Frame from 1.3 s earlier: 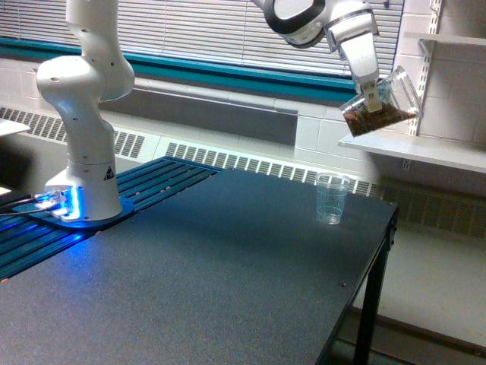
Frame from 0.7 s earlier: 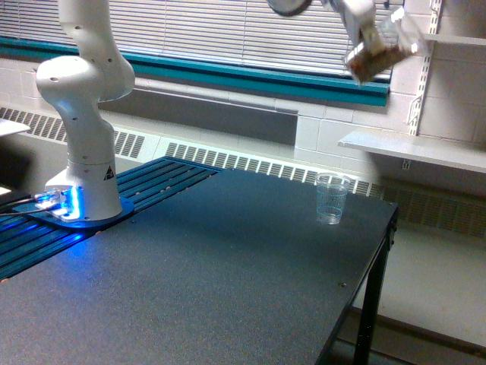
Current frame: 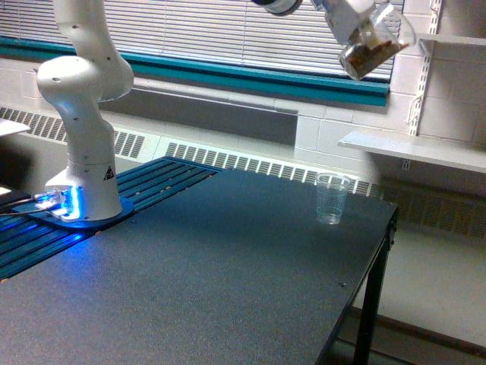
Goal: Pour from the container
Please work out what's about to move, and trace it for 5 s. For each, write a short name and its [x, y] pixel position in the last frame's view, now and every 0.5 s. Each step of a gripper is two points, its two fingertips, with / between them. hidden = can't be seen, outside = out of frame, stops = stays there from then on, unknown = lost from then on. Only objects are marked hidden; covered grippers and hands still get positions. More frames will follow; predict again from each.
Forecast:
clear plastic jar: [377, 42] [366, 65] [353, 84] [345, 99] [341, 118] [337, 129] [333, 140] [327, 145] [324, 148] stops
brown beans: [370, 58] [358, 79] [344, 96] [336, 111] [331, 129] [327, 140] [323, 149] [318, 155] [316, 158] [318, 166] [323, 179]
gripper: [367, 51]/[366, 52] [361, 70]/[359, 71] [346, 90]/[344, 91] [341, 102]/[339, 102] [337, 121]/[335, 121] [335, 132]/[332, 132] [330, 143]/[327, 143] [325, 149]/[322, 149] [322, 151]/[319, 151] stops

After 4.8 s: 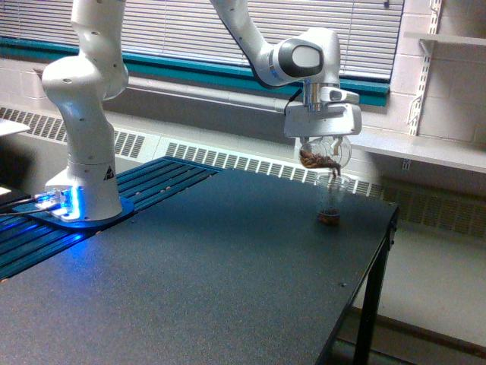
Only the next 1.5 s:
brown beans: [321, 174] [327, 187] [329, 204] [330, 208]
gripper: [322, 153]/[320, 153] [325, 151]/[322, 151] [327, 147]/[324, 147] [328, 144]/[325, 144]

